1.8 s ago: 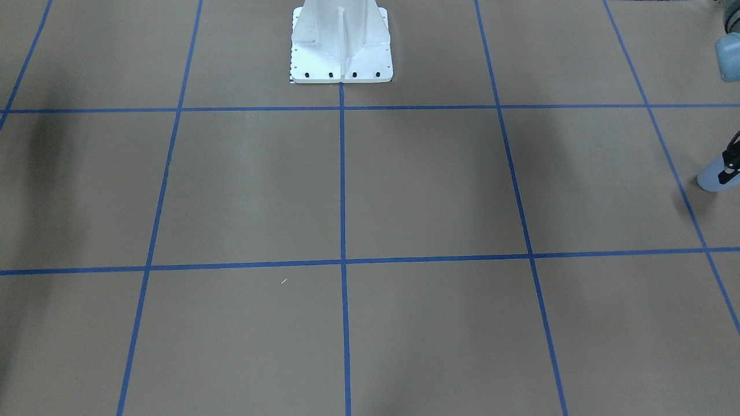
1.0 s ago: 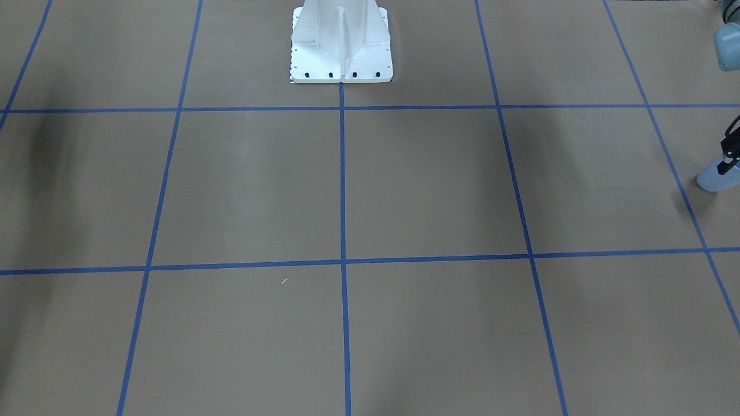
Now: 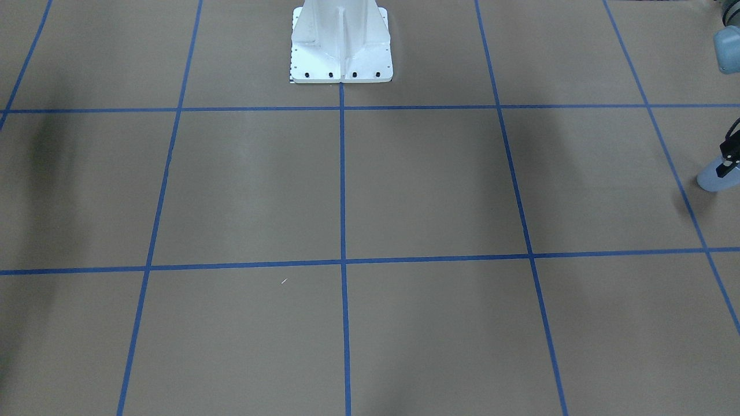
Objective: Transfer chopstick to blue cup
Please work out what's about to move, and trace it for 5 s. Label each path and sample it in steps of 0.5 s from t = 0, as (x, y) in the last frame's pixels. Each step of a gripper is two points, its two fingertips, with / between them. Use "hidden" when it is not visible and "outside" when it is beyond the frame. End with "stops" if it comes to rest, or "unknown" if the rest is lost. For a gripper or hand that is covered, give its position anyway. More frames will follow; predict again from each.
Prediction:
blue cup: (720, 171) (720, 171) (720, 171) (720, 171) (720, 171) (720, 171) (720, 171) (720, 171) (720, 171) (710, 170) (697, 169)
robot's left gripper: outside/(720, 177) outside/(720, 178) outside/(721, 178) outside/(734, 175) outside outside outside outside outside outside (726, 172)/(725, 172)

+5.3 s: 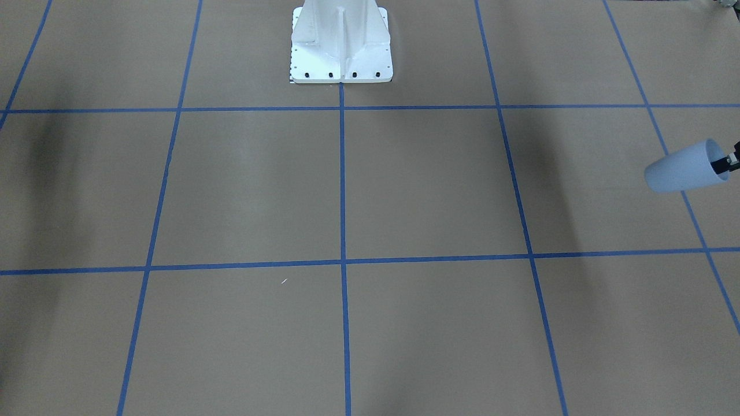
blue cup: (688, 168) (559, 189) (435, 210) (364, 225) (341, 231) (340, 233) (344, 232) stops
robot's left gripper: (711, 172)/(710, 172) (603, 188)/(602, 188) (453, 211)/(452, 211) (376, 222)/(374, 222) (361, 225)/(359, 225) (362, 227)/(360, 227) (370, 227)/(361, 227) (401, 200)/(366, 200) (503, 177)/(456, 172) (543, 181)/(496, 176) (546, 186)/(500, 181)

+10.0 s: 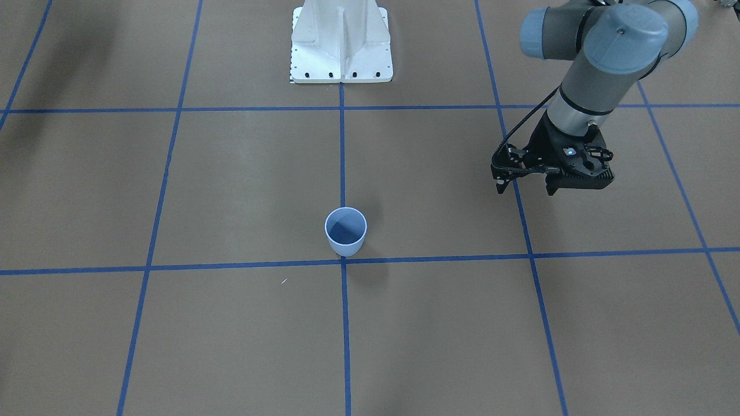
pink chopstick: hidden hidden hidden hidden hidden hidden hidden (221, 198) (264, 193) (307, 188) (335, 188)
robot's left gripper: (546, 192)/(500, 190) (546, 194)/(500, 192) (544, 203)/(499, 201) (542, 204)/(498, 202) (544, 204)/(500, 201) (553, 204)/(509, 201) (560, 205)/(517, 201) (563, 207)/(520, 203) (563, 209)/(521, 205) (563, 216)/(522, 211) (563, 216)/(521, 211)
robot's right gripper: outside outside outside outside outside outside (125, 134)/(119, 134) (231, 148)/(226, 148) (295, 147)/(290, 146) (324, 142)/(319, 141) (329, 144)/(324, 143)

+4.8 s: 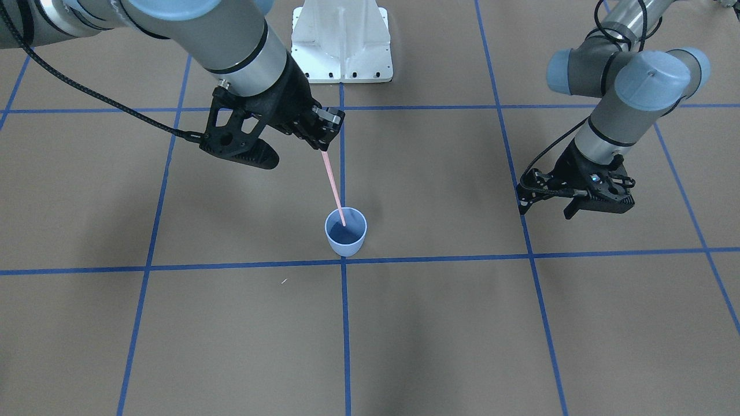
pink chopstick: (333, 185) (337, 193) (341, 201) stops
robot's left gripper: (563, 216)/(522, 212) (563, 216)/(521, 211) (564, 215)/(523, 211) (566, 216)/(524, 211) (567, 216)/(525, 211) (610, 215)/(566, 210) (689, 199)/(645, 192) (729, 189)/(683, 181) outside/(694, 172) stops
robot's right gripper: (327, 143)/(322, 142) (330, 148)/(325, 147) (345, 165)/(327, 161) (336, 179)/(313, 174) (189, 244)/(167, 242) (4, 253)/outside outside outside outside outside outside

